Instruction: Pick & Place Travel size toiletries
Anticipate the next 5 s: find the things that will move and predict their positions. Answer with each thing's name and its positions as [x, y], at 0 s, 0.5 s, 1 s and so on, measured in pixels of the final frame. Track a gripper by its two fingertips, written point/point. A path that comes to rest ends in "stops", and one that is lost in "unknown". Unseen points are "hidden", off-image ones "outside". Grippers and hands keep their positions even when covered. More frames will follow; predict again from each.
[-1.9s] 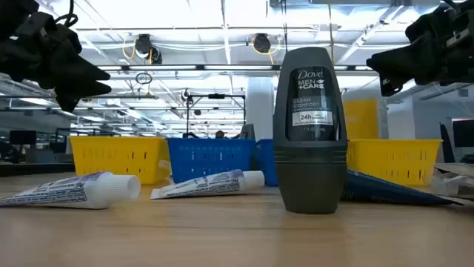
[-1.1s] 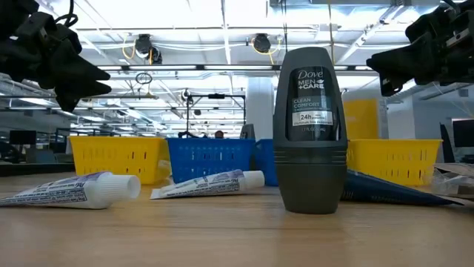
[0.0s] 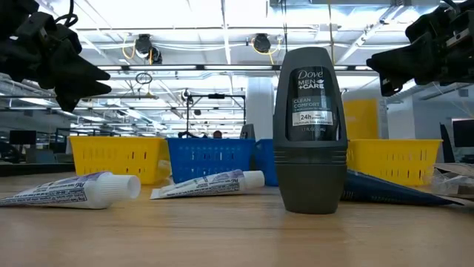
robot's left gripper: [113, 91]/[110, 80] [113, 91]/[110, 80] [113, 91]/[110, 80] [120, 74]/[118, 62] [120, 74]/[118, 62] [126, 92]/[125, 81] [133, 95]/[133, 84] [137, 87]/[136, 77] stops
robot's right gripper: [374, 77]/[369, 80] [373, 73]/[369, 76] [373, 57]/[369, 61] [383, 14]/[377, 20] outside [361, 25]/[348, 36] [375, 4]/[329, 45] [353, 29]/[310, 66] [301, 95]/[277, 114] [284, 95]/[265, 117] [283, 99]/[269, 114]

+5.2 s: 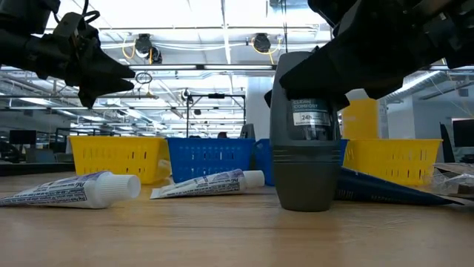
dark grey Dove roll-on deodorant: [305, 131] [290, 87] [278, 55] [270, 40] [265, 27] [265, 20] [265, 17] [263, 15] [261, 13] [258, 15] [259, 18]
robot's left gripper: [137, 88]/[136, 77] [138, 80]/[136, 68] [143, 49]/[137, 32] [189, 37]/[185, 22] [251, 50]/[251, 39] [253, 42]/[254, 30] [253, 45]/[255, 26] [259, 37]/[264, 14] [264, 31]/[270, 7] [285, 35]/[294, 11] [291, 36]/[299, 15]
robot's right gripper: [281, 100]/[271, 110] [272, 74]/[263, 87] outside/[253, 13] outside/[253, 5] [255, 5]/[254, 15] outside/[252, 10] outside/[249, 0] outside outside outside outside

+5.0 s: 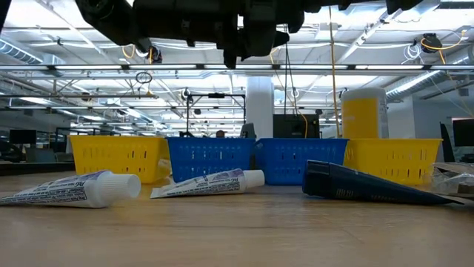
dark grey Dove roll-on deodorant: [259, 18] [259, 19] [254, 20] [219, 30] [173, 63] [150, 103] [145, 133] [127, 158] stops
robot's left gripper: [291, 36]/[299, 15] [292, 35]/[298, 20] [286, 38]/[292, 24] [250, 52]/[255, 42] [194, 95]/[199, 89] [169, 120]/[176, 116] [166, 125]/[174, 122] [166, 128]/[172, 125] [173, 116]/[179, 113] stops
robot's right gripper: outside outside outside/[247, 7] outside/[259, 4] outside outside outside outside [244, 60]/[250, 68] [246, 94]/[256, 98] [246, 116]/[256, 119]

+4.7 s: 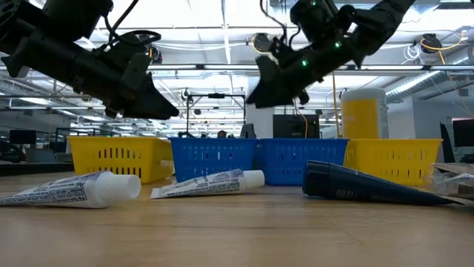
dark grey Dove roll-on deodorant: [247, 148] [247, 148] [247, 148] [247, 148] [247, 148] [247, 148] [247, 148] [247, 148] [247, 148] [247, 137] [247, 109]
robot's right gripper: [246, 103]/[256, 106] [244, 122]/[254, 125] [241, 126]/[251, 129] [241, 126]/[251, 129] [239, 125]/[249, 129] [238, 129]/[248, 133] [236, 129]/[245, 133] [236, 130]/[246, 134] [239, 133]/[244, 135] [239, 133]/[244, 135] [240, 99]/[244, 102]

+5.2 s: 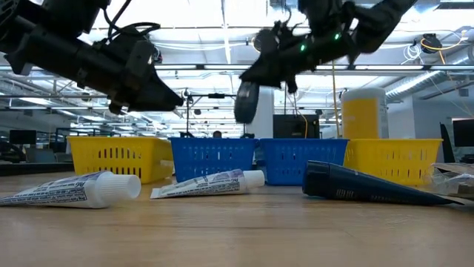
dark grey Dove roll-on deodorant: [247, 98] [248, 74] [248, 56] [247, 42] [247, 39] [247, 39] [248, 39] [249, 38] [250, 38] [250, 39] [218, 52]
robot's left gripper: [178, 106]/[184, 101] [192, 83]/[194, 73] [202, 60]/[202, 48] [208, 67]/[211, 49] [214, 53]/[217, 33] [241, 60]/[248, 43] [253, 59]/[259, 40] [258, 60]/[263, 40] [259, 58]/[262, 44] [259, 61]/[261, 47] [217, 76]/[222, 67]
robot's right gripper: [241, 76]/[244, 80] [242, 41]/[244, 47] [241, 25]/[243, 32] [241, 7]/[242, 16] [241, 4]/[242, 13] [242, 5]/[242, 13] [242, 3]/[242, 12] [242, 3]/[242, 12] [242, 3]/[242, 12] [242, 2]/[242, 13] [251, 1]/[251, 13]

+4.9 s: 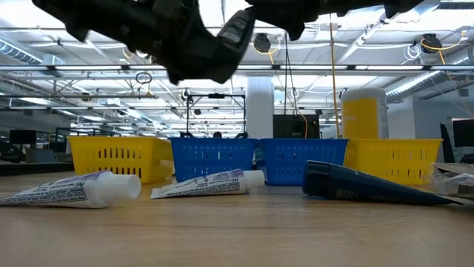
dark grey Dove roll-on deodorant: [231, 46] [164, 75] [141, 93] [147, 105] [142, 114] [139, 121] [153, 132] [154, 140] [147, 147] [139, 154] [137, 156]
robot's left gripper: [232, 73]/[236, 63] [160, 97]/[168, 90] [137, 113]/[149, 107] [136, 115]/[149, 107] [130, 120]/[143, 113] [129, 120]/[141, 114] [132, 109]/[147, 100] [136, 104]/[153, 95] [142, 122]/[160, 120] [148, 133]/[166, 130] [155, 156]/[172, 153]
robot's right gripper: [246, 1]/[246, 13] [262, 0]/[261, 11] [262, 2]/[261, 12] [262, 2]/[261, 12] [262, 2]/[261, 12] [262, 2]/[261, 12] [263, 3]/[261, 13] [263, 3]/[261, 14] [263, 6]/[262, 16] [265, 11]/[264, 21] [266, 13]/[264, 23]

